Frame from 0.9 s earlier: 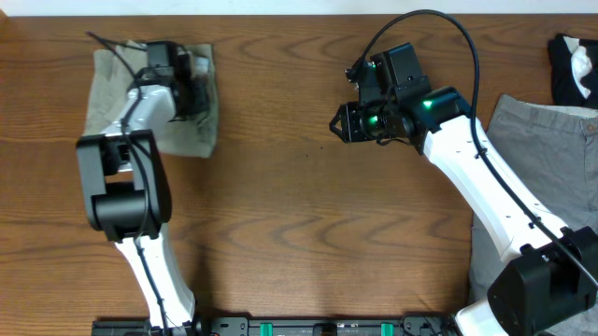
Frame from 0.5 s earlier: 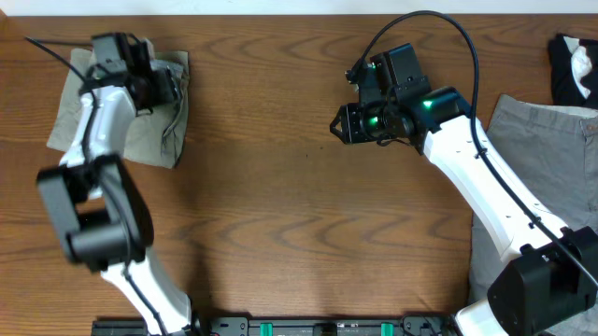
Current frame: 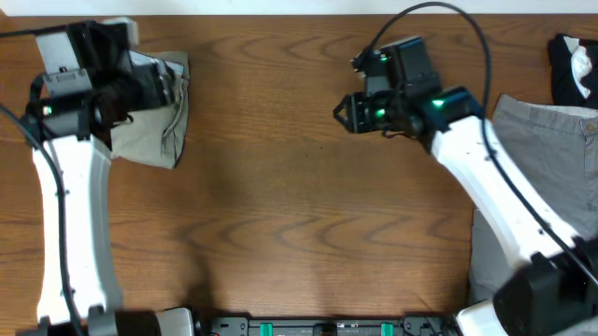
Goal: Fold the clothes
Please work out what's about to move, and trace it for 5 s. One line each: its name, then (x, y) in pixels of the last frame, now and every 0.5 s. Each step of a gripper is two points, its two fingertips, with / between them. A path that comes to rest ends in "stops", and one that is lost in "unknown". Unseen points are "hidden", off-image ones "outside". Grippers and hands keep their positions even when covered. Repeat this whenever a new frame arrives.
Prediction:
robot's left gripper: (141, 81)/(178, 78) (186, 111)/(240, 133) (183, 110)/(238, 132) (183, 111)/(238, 132) (183, 111)/(238, 132) (184, 111)/(238, 133) (184, 111)/(238, 132) (184, 111)/(238, 132) (184, 111)/(238, 132) (178, 113)/(234, 133) (161, 136)/(219, 149)
robot's right gripper: (340, 110)/(354, 108) (434, 97)/(497, 90) (443, 120)/(508, 114) (446, 135)/(512, 131) (463, 134)/(527, 137) (456, 180)/(511, 182) (444, 179)/(495, 180) (439, 185)/(487, 187) stops

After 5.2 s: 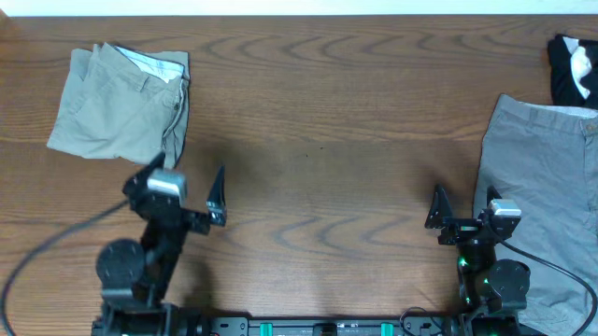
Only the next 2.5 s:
robot's left gripper: (165, 159)/(221, 171) (175, 181)/(227, 193) (181, 186)/(231, 196) stops

